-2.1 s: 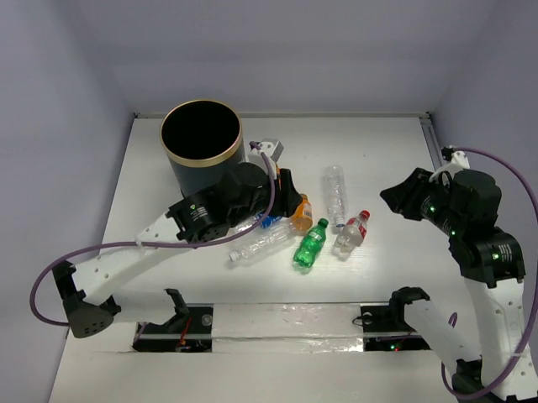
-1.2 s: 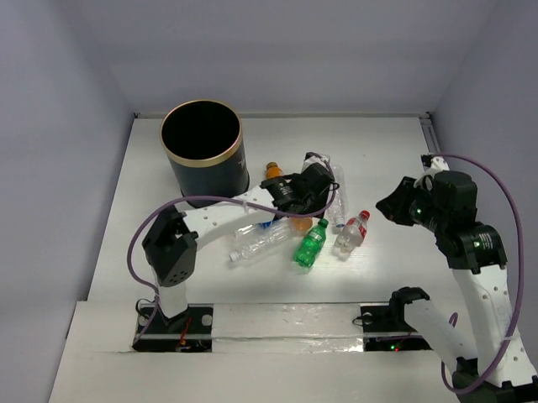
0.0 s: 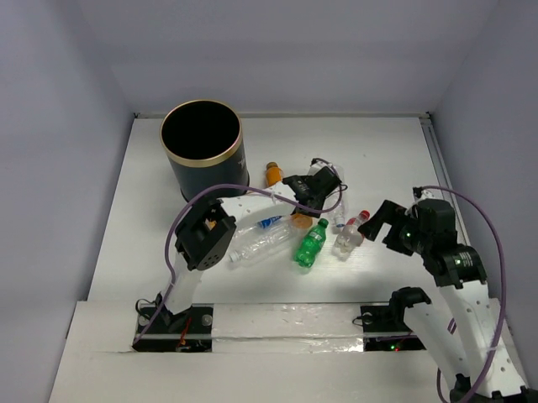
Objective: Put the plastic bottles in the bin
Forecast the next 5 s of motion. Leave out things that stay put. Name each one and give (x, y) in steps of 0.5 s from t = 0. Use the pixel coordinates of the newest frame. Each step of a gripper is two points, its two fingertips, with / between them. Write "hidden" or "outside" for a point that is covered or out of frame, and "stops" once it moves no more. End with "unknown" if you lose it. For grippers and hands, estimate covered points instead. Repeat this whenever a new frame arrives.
small orange bottle: (303, 211) (313, 193) (281, 128) hidden hidden hidden (208, 160) (208, 160) hidden hidden hidden
red-label cola bottle: (352, 233) (352, 233) (352, 233) (357, 221) (363, 207) (329, 166) (237, 85) (206, 137) (203, 165) hidden hidden
left gripper: (313, 213)/(293, 210) (324, 194)/(302, 192) (286, 128)/(273, 124) (256, 119)/(242, 113) (235, 122)/(221, 114) (231, 151)/(220, 145) (251, 217)/(247, 220) (274, 244)/(270, 248) (308, 255)/(300, 254) (324, 255)/(311, 248) (324, 252)/(305, 245)
right gripper: (359, 230)/(385, 243) (351, 224)/(373, 233) (344, 233)/(367, 247) (348, 224)/(369, 237) (352, 214)/(373, 226) (319, 178)/(339, 186) (229, 102)/(249, 104) (220, 121)/(238, 127) (279, 150)/(292, 157) (339, 192)/(350, 203) (370, 209)/(379, 220)

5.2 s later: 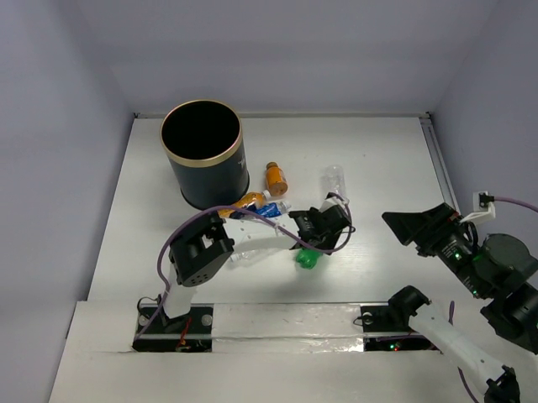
green bottle: (314, 245) (274, 204) (229, 157) (196, 124) hidden hidden (198, 158) (198, 158) hidden hidden hidden
small orange bottle: (276, 179) (276, 179) (276, 179) (276, 179) (276, 179) (277, 178) (261, 119) (223, 100) (194, 149) stops
left gripper: (324, 251)/(303, 243) (285, 207)/(265, 203) (239, 156)/(220, 157) (207, 121)/(190, 125) (228, 142)/(215, 150) (238, 176)/(231, 185) (240, 206)/(235, 212) (247, 219)/(242, 223) (251, 224)/(246, 229) (275, 232)/(268, 236) (289, 239)/(275, 223)
right gripper: (382, 215)/(391, 227) (354, 203)/(368, 212) (318, 191)/(338, 196) (284, 180)/(308, 181) (275, 182)/(296, 181) (267, 183)/(287, 182) (251, 128)/(272, 130) (214, 104)/(237, 110) (208, 121)/(231, 131) (310, 140)/(330, 152) (328, 175)/(349, 181)

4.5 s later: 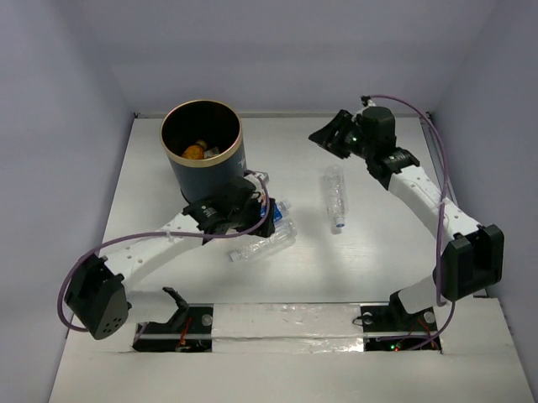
clear bottle with white cap: (264, 241) (264, 241) (275, 220) (286, 198) (260, 147) (203, 120) (200, 141) stops
clear bottle with blue-white cap: (335, 196) (335, 196) (335, 196) (335, 196) (336, 186) (308, 162) (253, 112) (219, 110) (216, 130) (219, 134) (222, 133)
left gripper: (274, 231)/(267, 237) (288, 241)/(275, 225) (297, 216)/(283, 203) (305, 192)/(292, 181) (275, 131)/(260, 126) (211, 84)/(187, 55) (201, 97)/(167, 72) (208, 160)/(181, 138) (255, 199)/(238, 174) (269, 220)/(263, 191) (272, 232)/(274, 203)
right gripper: (308, 138)/(329, 149) (328, 175)/(349, 181) (327, 180)/(348, 185) (325, 186)/(346, 190) (326, 180)/(348, 185) (297, 154)/(321, 159) (243, 102)/(265, 109) (210, 96)/(236, 107) (214, 96)/(242, 104) (246, 125)/(268, 133) (286, 164)/(303, 176)

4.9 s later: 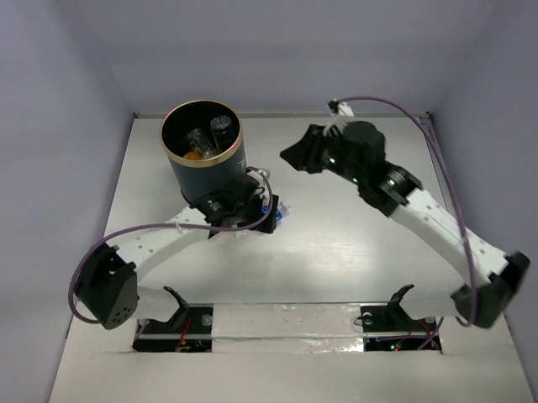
blue-label bottle: (259, 221) (259, 225) (270, 231) (277, 199) (242, 124) (192, 100) (187, 113) (194, 123) (201, 133) (206, 139) (201, 137)
tall orange bottle with navy label: (236, 212) (236, 212) (236, 212) (236, 212) (236, 212) (236, 212) (235, 212) (237, 201) (240, 190) (235, 140) (215, 121)
left gripper: (272, 233)/(275, 201) (276, 228)/(269, 210) (285, 230)/(270, 221) (289, 200)/(271, 194) (254, 131)/(234, 122) (203, 103)/(181, 97) (195, 110)/(177, 112) (201, 106)/(176, 99) (208, 101)/(175, 86) (207, 92)/(165, 74) (200, 83)/(151, 71)
right gripper: (280, 154)/(296, 165) (310, 203)/(328, 219) (313, 207)/(331, 224) (316, 191)/(333, 207) (304, 179)/(323, 194) (264, 189)/(287, 203) (243, 190)/(265, 207) (247, 182)/(268, 195) (252, 173)/(270, 184) (249, 125)/(265, 138) (224, 106)/(239, 118)

